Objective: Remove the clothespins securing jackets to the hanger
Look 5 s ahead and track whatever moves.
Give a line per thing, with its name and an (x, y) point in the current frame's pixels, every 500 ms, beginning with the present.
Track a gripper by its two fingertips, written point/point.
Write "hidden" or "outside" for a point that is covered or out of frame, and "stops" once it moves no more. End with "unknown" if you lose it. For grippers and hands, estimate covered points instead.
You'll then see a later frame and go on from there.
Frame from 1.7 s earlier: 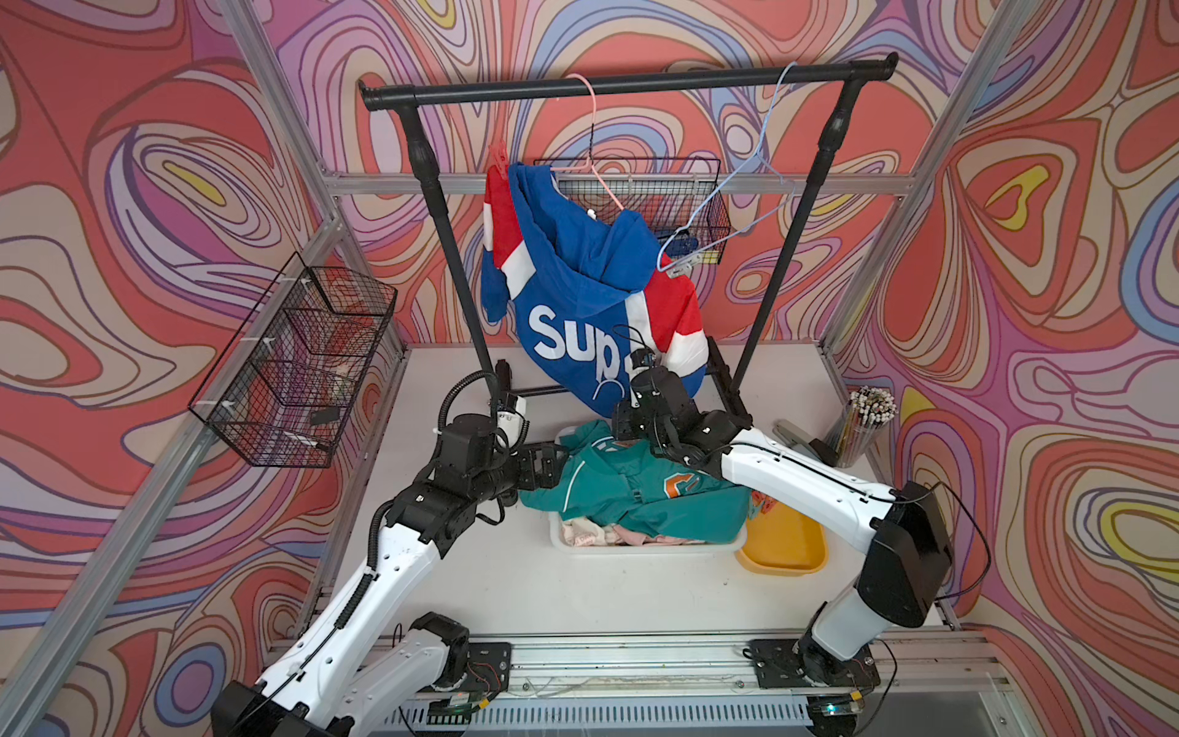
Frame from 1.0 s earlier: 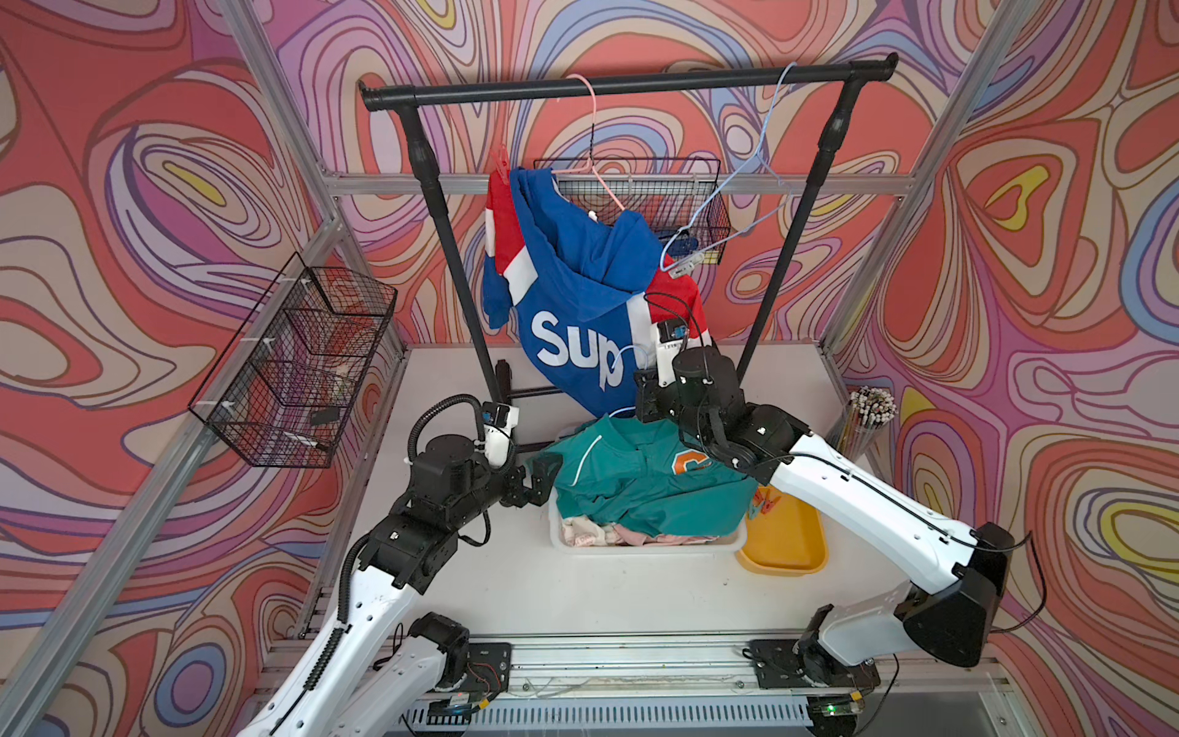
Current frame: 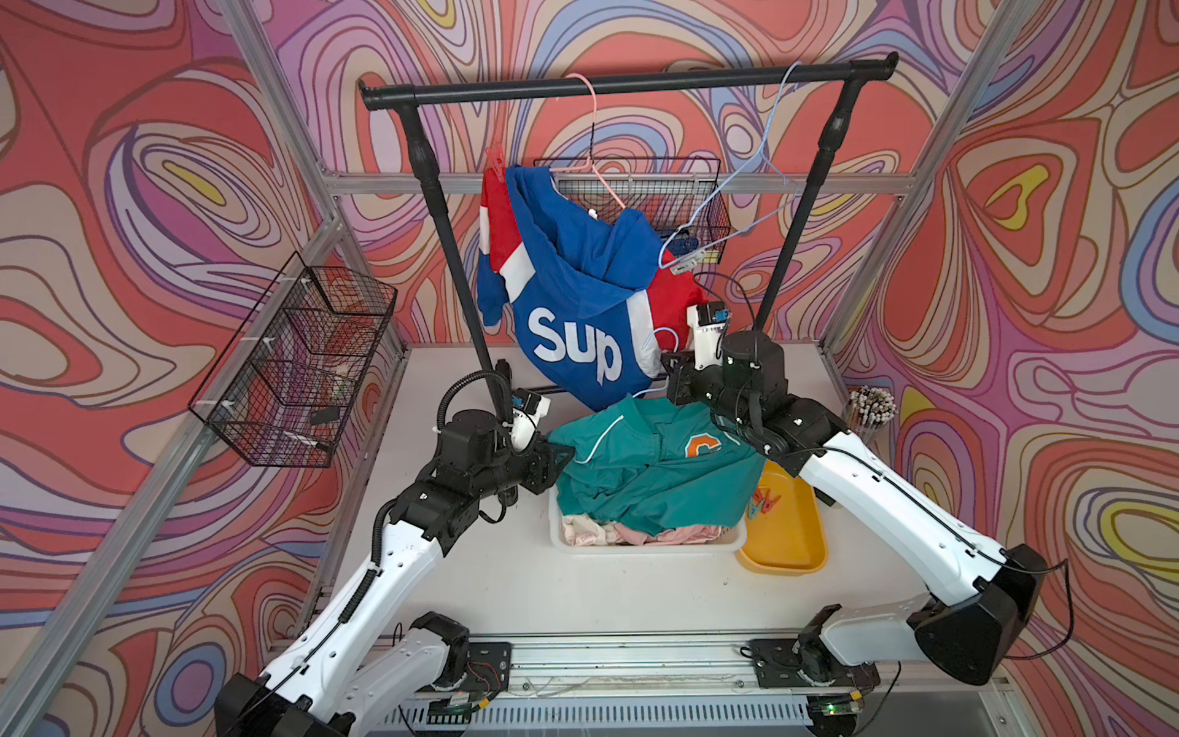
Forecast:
light blue wire hanger: (665, 411) (666, 408) (667, 407) (667, 407) (667, 407) (667, 407) (666, 407) (658, 405) (645, 405) (636, 405) (644, 411)
robot's left gripper: (557, 442)/(574, 451) (568, 446)/(579, 452) (572, 449)/(584, 456) (573, 453)/(589, 463) (577, 458)/(589, 465) (580, 463)/(587, 467) (581, 467)/(583, 468) (557, 459)/(559, 460) (525, 436)/(526, 436) (509, 422)/(510, 422) (535, 429)/(537, 429)
robot's right gripper: (664, 356)/(666, 355) (667, 352)/(670, 352) (666, 353)/(669, 352) (666, 352)/(668, 352) (666, 352)/(668, 352) (666, 351)/(669, 351) (665, 350)/(668, 349) (683, 348)/(685, 349) (694, 355)/(696, 356) (707, 356)/(709, 357) (710, 358)/(712, 359)

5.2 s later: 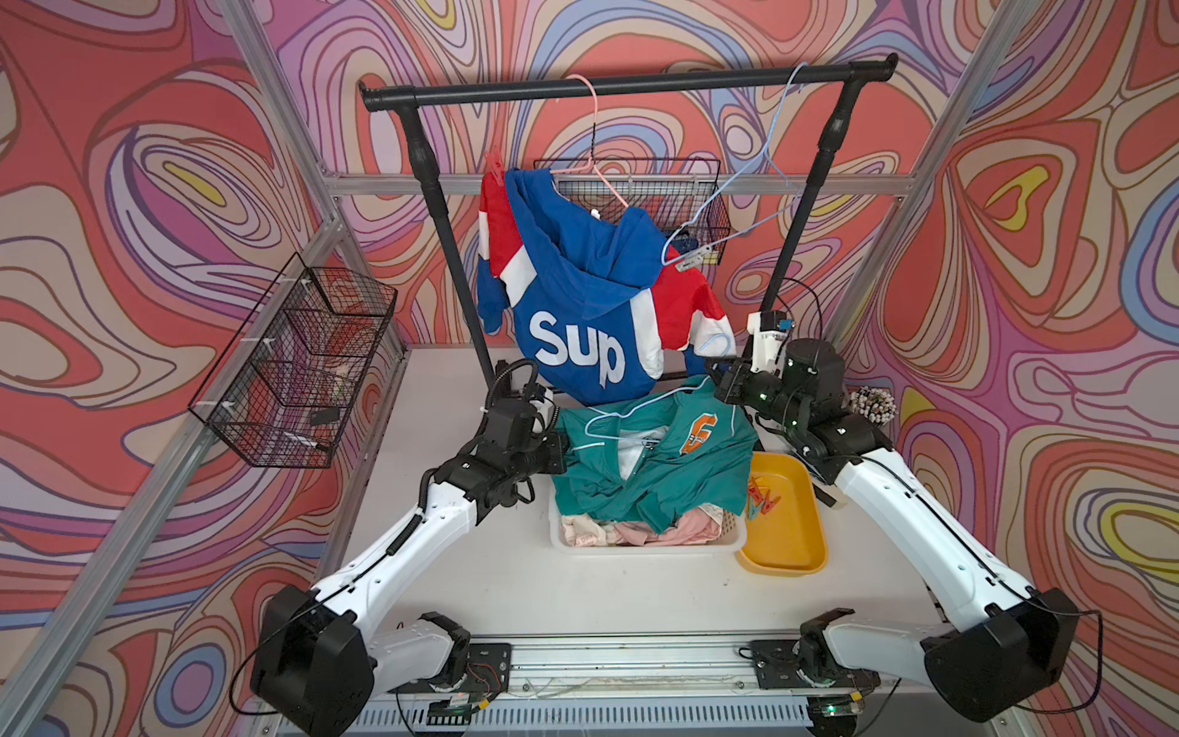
light blue wire hanger: (652, 415) (660, 418) (658, 425) (658, 427) (658, 429) (658, 431) (637, 429) (610, 425) (584, 422) stops
robot's left gripper: (566, 441)/(567, 441) (594, 461)/(596, 461) (605, 472)/(610, 472) (529, 445)/(570, 445) (561, 443)/(589, 460) (598, 449)/(611, 459) (597, 454)/(598, 455) (547, 473)/(548, 474) (506, 480)/(508, 481) stops
robot's right gripper: (707, 360)/(709, 360) (702, 364)/(704, 365) (691, 375)/(693, 375) (691, 374)/(693, 374) (688, 376)/(690, 376) (685, 376)/(687, 376) (676, 375)/(696, 374) (750, 372)/(778, 389) (737, 421)/(756, 441) (718, 426)/(719, 426) (663, 447)/(663, 447)

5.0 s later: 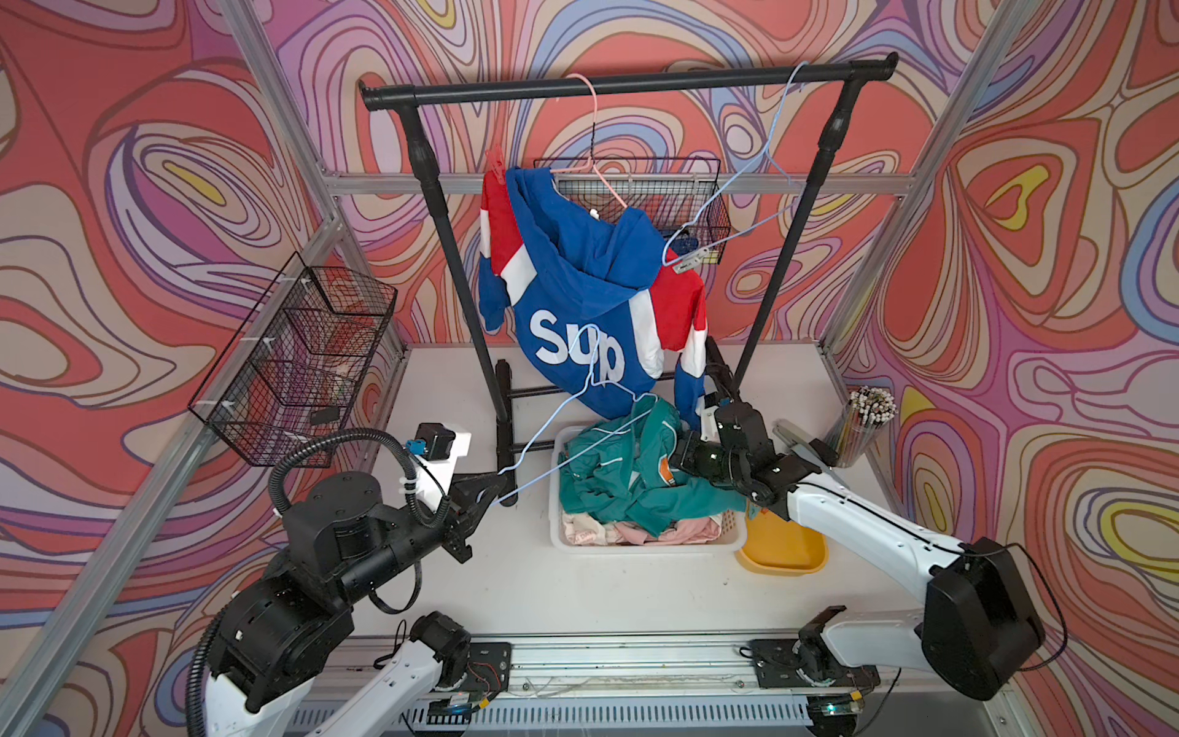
light blue wire hanger: (582, 418) (591, 423) (603, 418) (624, 408) (634, 394) (644, 385) (649, 384) (648, 372) (656, 324) (770, 225) (875, 171)
robot's left gripper: (504, 475)/(506, 476) (514, 474)/(515, 475) (530, 467)/(531, 468) (535, 464)/(536, 465) (541, 451)/(542, 452) (549, 441)/(550, 442) (555, 437)/(557, 438) (553, 439)/(554, 440) (498, 445)/(535, 461) (478, 461)/(525, 476) (495, 468)/(543, 488)
robot's right gripper: (663, 447)/(663, 447) (650, 475)/(650, 476) (673, 423)/(694, 431) (716, 402)/(724, 414) (738, 400)/(746, 406) (740, 381)/(739, 389) (750, 369)/(744, 371) (750, 366)/(750, 367) (781, 321)/(780, 320) (914, 225)/(913, 225) (1091, 220)/(1093, 221)

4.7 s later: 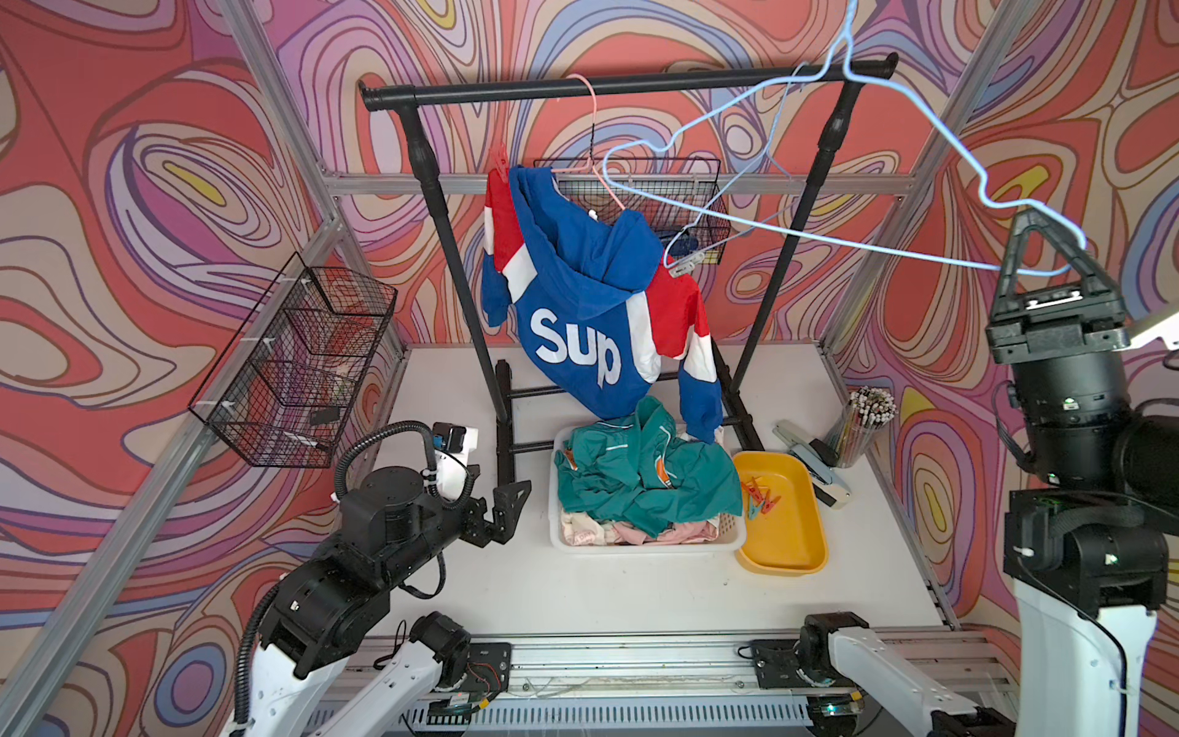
light blue wire hanger: (853, 171) (894, 171) (897, 175) (862, 165) (849, 159) (832, 176) (814, 185) (815, 183) (832, 179) stops
robot's left gripper: (482, 468)/(530, 483) (505, 467)/(551, 488) (510, 466)/(556, 486) (512, 469)/(557, 489) (513, 471)/(558, 490) (513, 476)/(557, 494) (513, 476)/(558, 492) (505, 482)/(549, 499) (509, 481)/(554, 497) (517, 478)/(561, 496) (523, 472)/(567, 492)
robot's right gripper: (1015, 207)/(1015, 208) (1100, 231)/(1102, 232) (1002, 204)/(1004, 205) (964, 193)/(966, 193) (954, 170)/(956, 171) (926, 188)/(928, 189) (867, 239)/(909, 247) (744, 324)/(771, 319) (683, 329)/(712, 318) (677, 290)/(704, 282) (662, 289)/(669, 286)

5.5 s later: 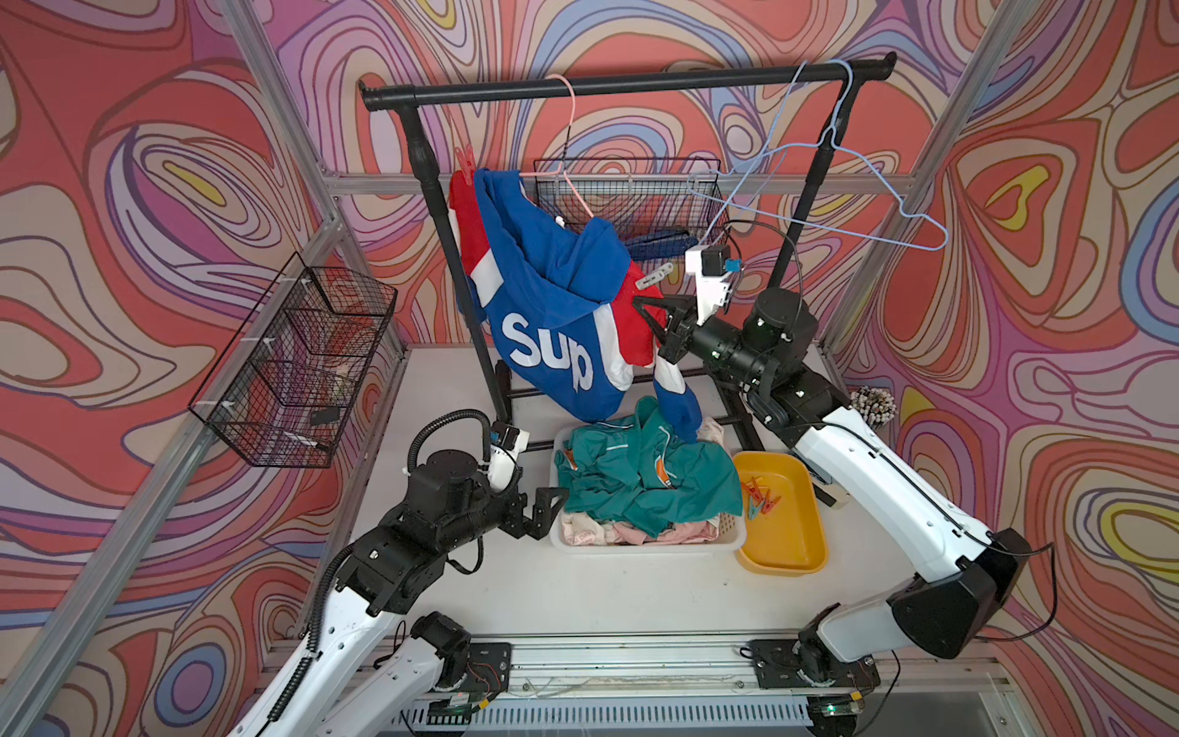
blue, red and white hooded jacket: (558, 302) (558, 308) (579, 302) (594, 297) (635, 317) (659, 338) (672, 348) (661, 358) (631, 368) (623, 390) (629, 420)
light blue wire hanger: (748, 186) (785, 200) (779, 197) (777, 190) (778, 194) stops
pink hanger: (556, 195) (553, 196) (564, 178) (588, 163) (633, 179) (658, 195) (667, 205) (641, 219) (586, 242) (573, 278) (588, 324)
red clothespin: (464, 164) (467, 176) (486, 161) (494, 143) (526, 160) (545, 178) (554, 188) (536, 208) (490, 240) (485, 282) (507, 331)
white clothespin: (654, 276) (651, 270) (668, 250) (707, 244) (771, 265) (804, 286) (817, 298) (790, 301) (732, 298) (709, 317) (709, 350)
robot's left gripper: (524, 471)/(568, 491) (522, 472)/(566, 491) (526, 469)/(570, 486) (515, 448)/(562, 460) (488, 396)/(537, 393) (495, 348)/(545, 349) (514, 310)/(563, 324) (574, 326)/(576, 326) (588, 338)/(589, 339) (576, 381)/(577, 381) (596, 422)/(597, 422)
robot's right gripper: (636, 298)/(637, 297) (634, 294)/(635, 294) (651, 265)/(653, 264) (678, 271)/(680, 270) (752, 282)/(754, 281) (774, 313)/(776, 312) (780, 323)/(782, 322) (774, 327)/(776, 325) (714, 320)/(715, 318) (683, 330)/(684, 329) (682, 356)/(683, 355)

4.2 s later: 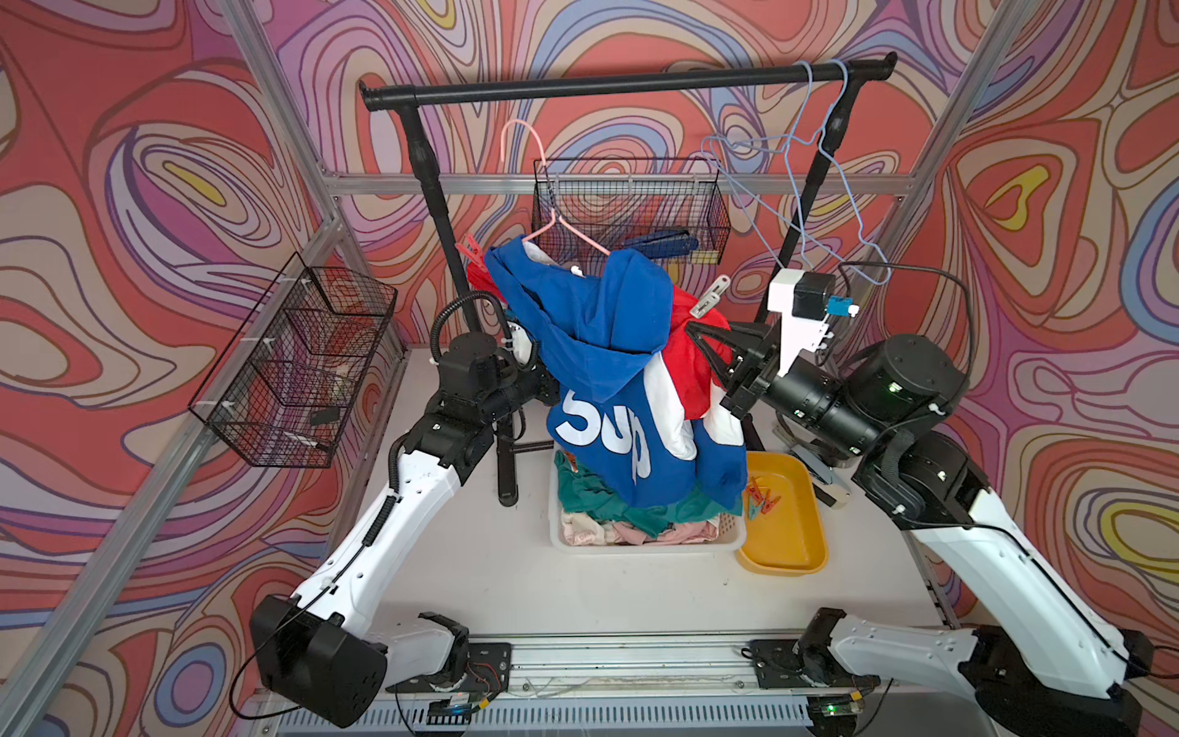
blue, red and white hooded jacket: (619, 372) (625, 402) (631, 432) (637, 462) stops
pink hanger: (564, 251) (579, 297) (594, 343) (610, 389) (613, 394) stops
red clothespin: (472, 252) (494, 302) (516, 351) (538, 400) (541, 404) (538, 404) hidden (538, 416) stops
white clothespin: (709, 297) (709, 330) (709, 363) (709, 396) (711, 406) (711, 408) (711, 412) stops
robot's left gripper: (578, 350)/(579, 351) (583, 397)/(584, 397) (604, 434)/(605, 434) (620, 455)/(622, 456) (614, 455)/(627, 457) (585, 470)/(613, 477) (561, 407)/(597, 411) (591, 366)/(618, 366) (608, 364)/(609, 363) stops
robot's right gripper: (690, 323)/(692, 321) (683, 339)/(684, 338) (688, 375)/(689, 374) (698, 417)/(699, 417) (700, 429)/(701, 428) (700, 429)/(701, 428) (701, 434)/(701, 433) (703, 438)/(704, 438) (702, 441)/(703, 440) (699, 448)/(717, 431) (701, 412)/(719, 400)

